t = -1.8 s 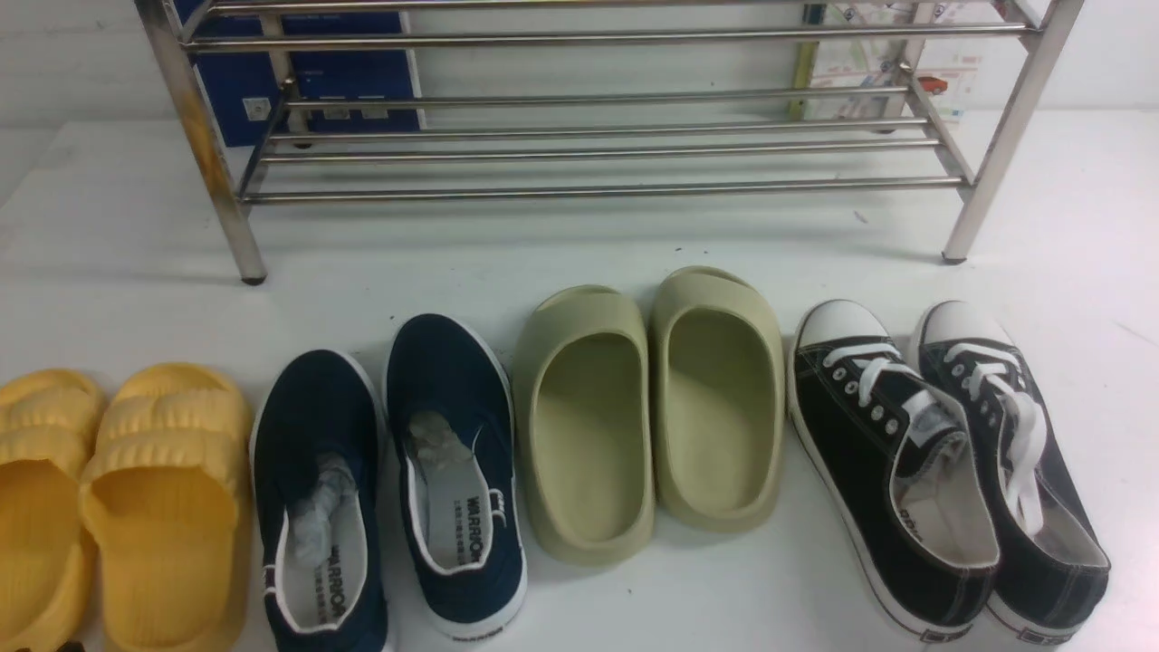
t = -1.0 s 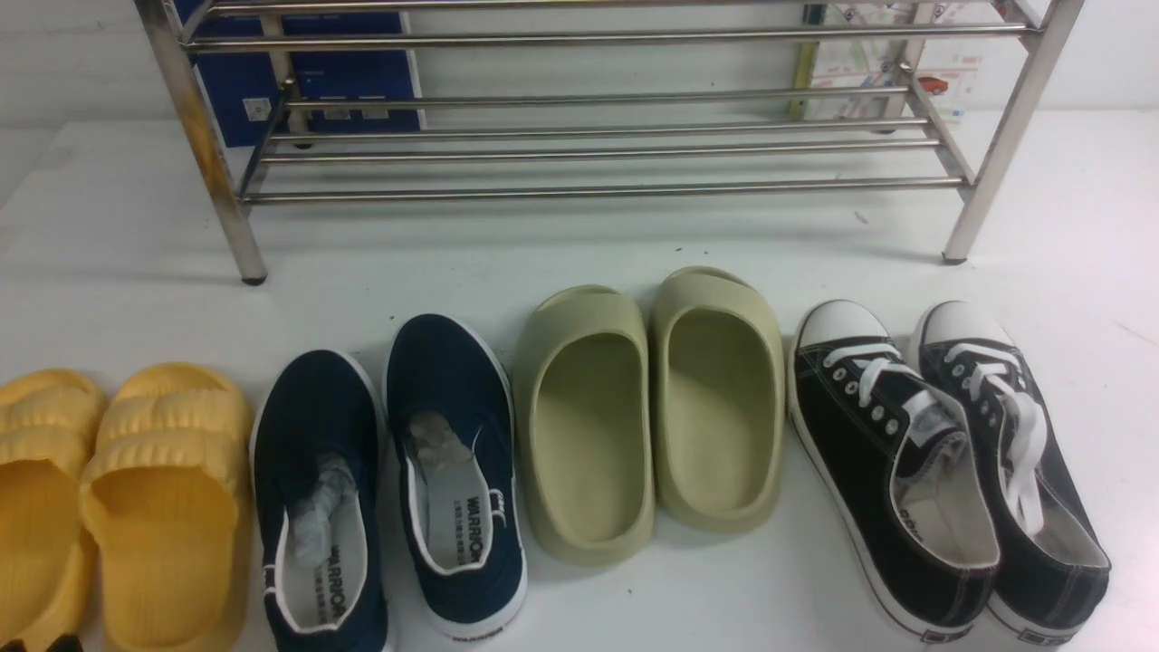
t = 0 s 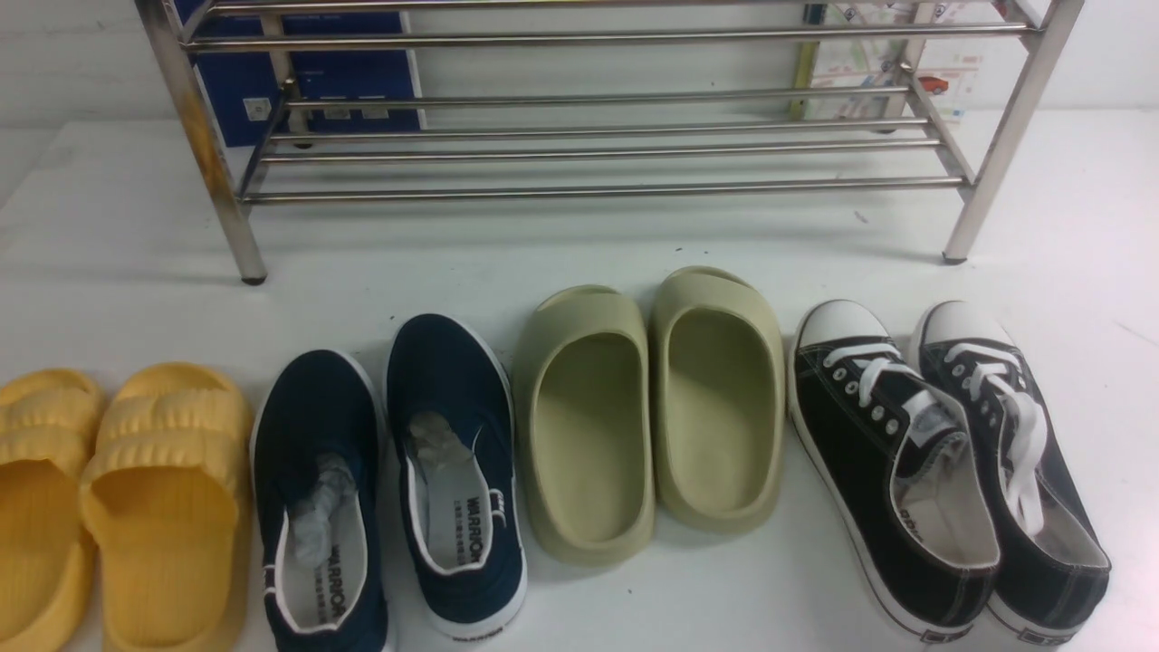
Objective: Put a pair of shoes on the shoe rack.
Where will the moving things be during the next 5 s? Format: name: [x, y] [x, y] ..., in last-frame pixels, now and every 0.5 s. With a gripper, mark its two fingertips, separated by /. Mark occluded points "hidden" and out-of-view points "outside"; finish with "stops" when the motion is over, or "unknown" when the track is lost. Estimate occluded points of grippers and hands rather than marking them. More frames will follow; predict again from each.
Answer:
navy slip-on shoe: [321, 502] [321, 502] [321, 502] [321, 502] [322, 494] [350, 388] [378, 282] [396, 190] [393, 164] [388, 156] [384, 156]
robot's left gripper: outside [196, 467]/[236, 439] [193, 561]/[260, 532] [252, 577]/[320, 551] [269, 552]/[273, 550] [284, 365]/[288, 364] [331, 278]/[335, 277] [352, 225]/[355, 225] [348, 189]/[351, 188] [334, 174]/[348, 171] [287, 143]/[332, 134]

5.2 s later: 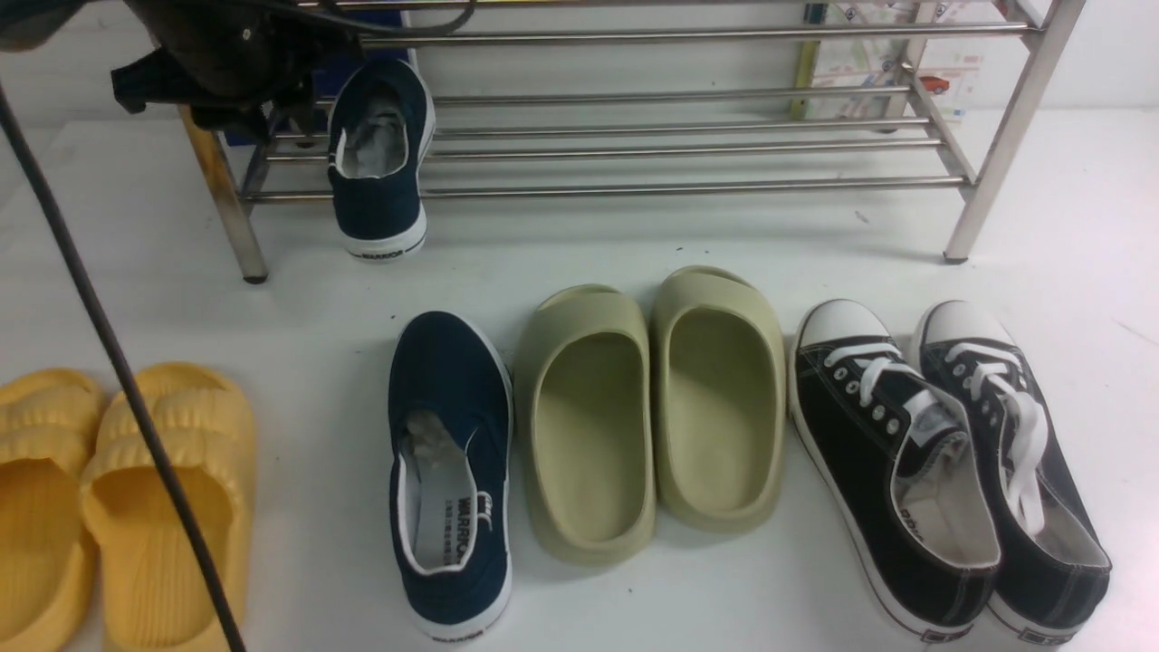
navy slip-on shoe: [451, 475] [451, 475] [451, 475] [451, 475] [451, 475] [451, 475] [451, 475] [500, 289] [507, 203] [497, 173] [502, 164]
robot's left gripper: [276, 139]/[314, 130] [398, 250]/[398, 250] [360, 233]/[360, 233] [360, 227]/[360, 227] [284, 183]/[348, 164] [360, 494]/[432, 478] [389, 499]/[419, 495] [463, 265]/[468, 264] [472, 202]/[475, 201] [468, 173]/[471, 172] [465, 165]/[473, 162]

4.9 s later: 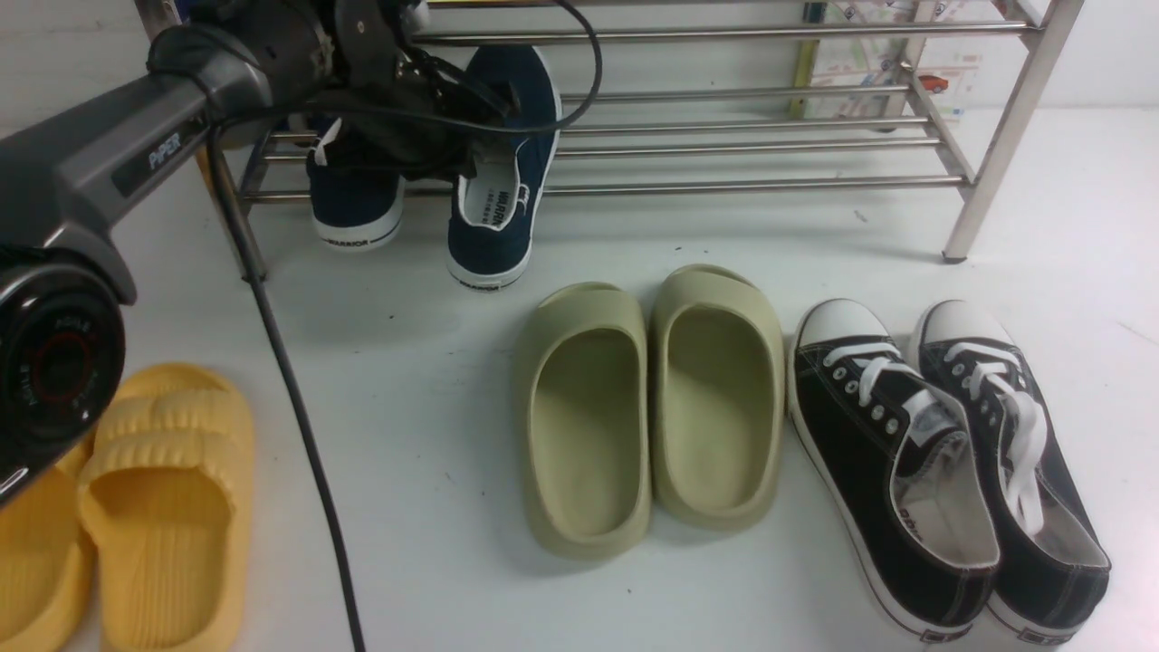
robot's left gripper: [467, 167]/[471, 166] [447, 155]/[496, 133] [518, 225]/[572, 214] [537, 266]/[537, 266] [513, 242]/[513, 242] [483, 221]/[526, 210] [404, 167]/[404, 167] [93, 522]/[93, 522] [88, 617]/[88, 616] [32, 579]/[33, 579] outside

